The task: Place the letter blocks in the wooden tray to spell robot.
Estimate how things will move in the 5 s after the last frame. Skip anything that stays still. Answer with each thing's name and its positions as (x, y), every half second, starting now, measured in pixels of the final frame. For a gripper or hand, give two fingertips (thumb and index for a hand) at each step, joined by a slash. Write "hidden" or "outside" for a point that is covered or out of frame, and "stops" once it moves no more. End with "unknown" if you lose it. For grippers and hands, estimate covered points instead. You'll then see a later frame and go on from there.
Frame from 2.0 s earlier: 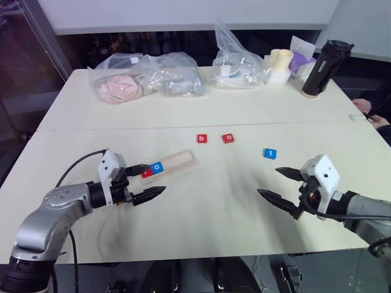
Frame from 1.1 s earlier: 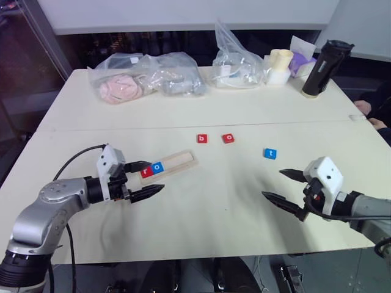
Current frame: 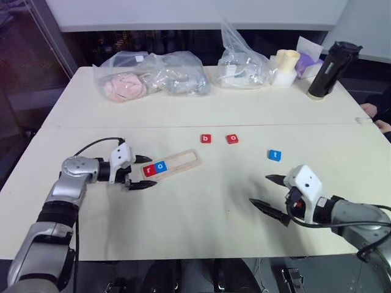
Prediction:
wooden tray: (170, 166) (171, 166) (179, 172) (204, 189) (214, 197) (213, 199) (213, 200) (213, 201) (209, 200) stops
red letter r block: (149, 171) (150, 171) (160, 174) (183, 187) (194, 193) (193, 196) (193, 200) (193, 200) (189, 200) stops
blue letter o block: (160, 167) (161, 167) (172, 172) (196, 187) (207, 194) (206, 196) (206, 199) (206, 199) (202, 199) stops
red letter b block: (206, 139) (206, 139) (206, 139) (207, 139) (207, 139) (206, 139) (206, 139) (206, 139) (201, 139) (200, 139) (197, 139)
red letter o block: (232, 139) (232, 139) (232, 139) (233, 140) (233, 140) (232, 140) (232, 140) (232, 140) (227, 138) hidden (223, 137)
blue letter t block: (274, 155) (274, 155) (275, 155) (276, 156) (275, 156) (274, 156) (274, 156) (274, 156) hidden hidden (265, 151)
left gripper: (153, 160)/(158, 183) (153, 161)/(158, 183) (159, 166)/(163, 187) (184, 178)/(184, 201) (195, 183)/(194, 207) (194, 187)/(194, 211) (193, 190)/(195, 215) (192, 189)/(195, 217) (178, 164)/(185, 192) (155, 169)/(165, 195) (155, 170)/(166, 195)
right gripper: (265, 176)/(249, 198) (266, 178)/(249, 200) (265, 178)/(248, 200) (265, 179)/(248, 202) (265, 183)/(248, 206) (265, 184)/(248, 207) (263, 184)/(246, 207) (262, 179)/(246, 203) (232, 134)/(215, 151) (216, 126)/(197, 134) (209, 132)/(189, 137)
hand on the left: (361, 106)/(371, 117) (360, 106)/(370, 117) (360, 107)/(371, 118) (364, 109)/(372, 119) (361, 107)/(370, 118) (359, 106)/(368, 117) (358, 104)/(369, 118) (359, 106)/(368, 117) (349, 99)/(360, 113) (349, 99)/(360, 112) (345, 98)/(356, 110)
hand on the right: (376, 121)/(382, 131) (373, 123)/(381, 132) (374, 123)/(382, 133) (375, 123)/(383, 134) (374, 122)/(382, 133) (373, 122)/(381, 133) (374, 124)/(382, 134) (373, 123)/(381, 133) (365, 118)/(373, 129) (367, 120)/(373, 128) (363, 118)/(370, 126)

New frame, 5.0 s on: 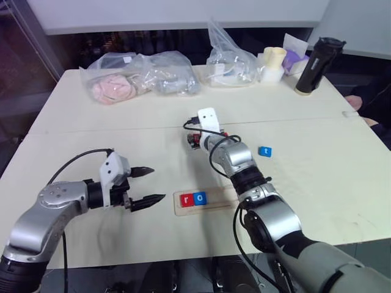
red letter b block: (197, 139) (193, 139) (223, 154) (260, 173) (272, 189) (272, 192) (272, 195) stops
red letter o block: (223, 137) (219, 137) (223, 137) (228, 137) (229, 137) stops
blue letter t block: (265, 151) (259, 150) (263, 150) (268, 152) (269, 151) stops
left gripper: (155, 170)/(166, 195) (156, 171)/(167, 196) (162, 169)/(172, 195) (169, 167)/(178, 193) (171, 166)/(179, 192) (171, 166)/(179, 192) (170, 165)/(178, 192) (173, 165)/(181, 192) (171, 165)/(180, 191) (173, 169)/(179, 199) (174, 173)/(177, 206)
right gripper: (209, 132)/(189, 137) (203, 136)/(181, 139) (229, 151)/(213, 154) (266, 170)/(252, 174) (279, 185)/(265, 190) (279, 188)/(264, 192) (279, 190)/(262, 194) (272, 181)/(263, 208) (274, 188)/(274, 217) (272, 187)/(271, 213) (271, 188)/(270, 212)
hand on the left: (345, 98)/(356, 110) (337, 94)/(348, 107) (344, 96)/(354, 109) (352, 99)/(363, 111) (354, 99)/(364, 111) (356, 101)/(364, 112) (357, 103)/(365, 113) (360, 106)/(368, 117) (353, 102)/(364, 115) stops
hand on the right: (363, 118)/(370, 126) (353, 112)/(361, 121) (360, 115)/(367, 124) (369, 119)/(375, 127) (371, 119)/(377, 127) (371, 120)/(377, 128) (371, 120)/(377, 128) (373, 124)/(380, 132) (370, 122)/(377, 130) stops

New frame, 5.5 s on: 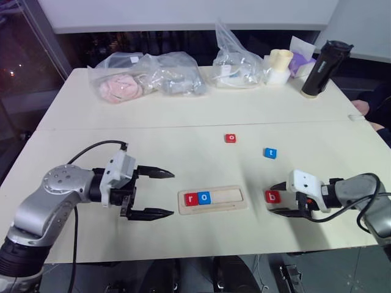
red letter b block: (272, 197) (273, 197) (274, 197) (268, 194) (247, 191) (220, 197) (219, 197) (218, 197) (216, 196) stops
left gripper: (175, 176)/(174, 212) (178, 176)/(177, 213) (181, 176)/(180, 214) (182, 176)/(181, 213) (182, 179)/(180, 217) (182, 186)/(179, 223) (183, 187)/(178, 226) (183, 187)/(178, 225) (182, 184)/(179, 222) (181, 181)/(180, 219) (180, 180)/(180, 217)
right gripper: (269, 189)/(268, 210) (269, 187)/(268, 209) (269, 187)/(268, 209) (266, 184)/(266, 202) (246, 184)/(247, 198) (218, 190)/(220, 204) (216, 189)/(218, 204) (212, 184)/(217, 212) (221, 165)/(217, 185) (232, 142)/(217, 152) (234, 133)/(223, 137)
hand on the right: (370, 122)/(376, 130) (370, 121)/(377, 130) (370, 120)/(378, 131) (369, 119)/(377, 129) (368, 118)/(376, 128) (370, 118)/(378, 129) (368, 118)/(377, 128) (370, 118)/(377, 128) (369, 116)/(376, 127) (367, 115)/(375, 125) (366, 114)/(374, 124)

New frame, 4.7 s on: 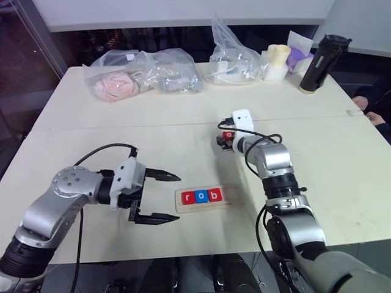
red letter o block: (228, 136) (228, 139) (249, 159) (270, 176) (278, 186) (277, 192) (277, 193) (278, 193) (278, 193) (275, 191) (257, 191)
left gripper: (181, 179)/(180, 217) (174, 168)/(176, 203) (171, 161)/(174, 194) (177, 168)/(178, 202) (181, 173)/(182, 208) stops
right gripper: (237, 132)/(218, 139) (234, 137)/(223, 141) (254, 154)/(243, 162) (275, 169)/(263, 179) (285, 181)/(272, 189) (285, 188)/(268, 194) (284, 184)/(270, 199) (282, 178)/(280, 206) (279, 180)/(278, 206) (273, 181)/(271, 201) (253, 184)/(253, 199)

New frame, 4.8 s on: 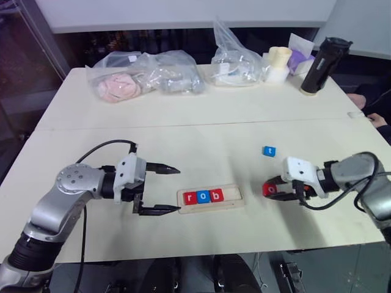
red letter o block: (270, 189) (238, 195) (235, 197) (232, 194) (231, 194) (232, 195) (229, 195) stops
blue letter t block: (269, 151) (275, 153) (274, 153) (274, 153) (274, 153) (274, 153) (271, 152) (272, 152) (272, 153) (273, 168) (275, 183)
right gripper: (266, 182)/(265, 197) (233, 187)/(236, 203) (230, 189)/(233, 204) (227, 186)/(229, 201) (225, 186)/(227, 204) (224, 166)/(227, 193) (286, 130)/(267, 145) (280, 146)/(260, 150) (278, 150)/(266, 155) (279, 161)/(265, 170) (280, 172)/(264, 185)
hand on the left: (348, 95)/(360, 109) (360, 100)/(371, 114) (358, 101)/(368, 114) (359, 101)/(370, 114) (359, 101)/(369, 114) (360, 101)/(370, 114) (357, 100)/(365, 112) (357, 101)/(365, 112) (352, 98)/(362, 111) stops
hand on the right: (367, 116)/(375, 126) (376, 120)/(384, 131) (375, 122)/(382, 130) (376, 117)/(382, 129) (374, 119)/(382, 129) (374, 120)/(383, 130) (370, 117)/(379, 127) (370, 116)/(378, 127) (368, 116)/(376, 126) (369, 118)/(377, 127) (371, 119)/(378, 128)

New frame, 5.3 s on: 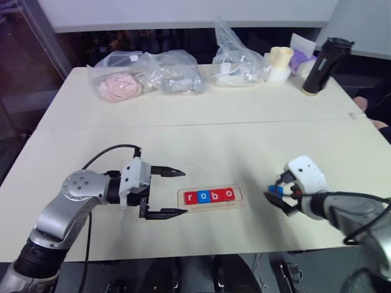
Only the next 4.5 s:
blue letter t block: (276, 192) (278, 193) (277, 192) (274, 192) (251, 193) (243, 193) (243, 193) (241, 193) (238, 194) (237, 194)
right gripper: (280, 178)/(264, 193) (282, 189)/(272, 212) (279, 182)/(275, 208) (273, 184)/(271, 200) (249, 186)/(250, 200) (241, 186)/(243, 200) (240, 186)/(242, 200) (239, 186)/(241, 200) (235, 187)/(237, 201) (234, 185)/(235, 203)

